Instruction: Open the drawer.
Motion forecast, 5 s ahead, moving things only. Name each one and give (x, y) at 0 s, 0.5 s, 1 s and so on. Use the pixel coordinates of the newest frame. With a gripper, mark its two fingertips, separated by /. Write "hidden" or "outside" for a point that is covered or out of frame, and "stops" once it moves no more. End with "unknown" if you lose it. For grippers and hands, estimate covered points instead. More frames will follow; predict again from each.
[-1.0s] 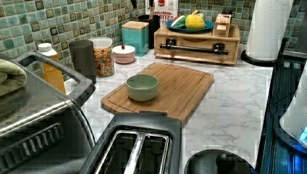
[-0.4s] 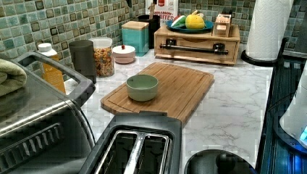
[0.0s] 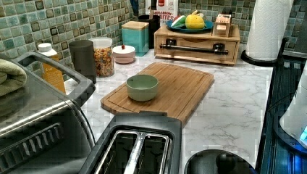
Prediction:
black robot gripper: (136, 17)/(151, 17) (156, 34)/(164, 25) (169, 44)/(173, 30) (173, 45)/(176, 30) (177, 44)/(181, 30) (182, 45)/(186, 32) (188, 53)/(191, 38) (192, 56)/(194, 41) (190, 59)/(193, 44) (188, 62)/(191, 47) (184, 63)/(189, 48)

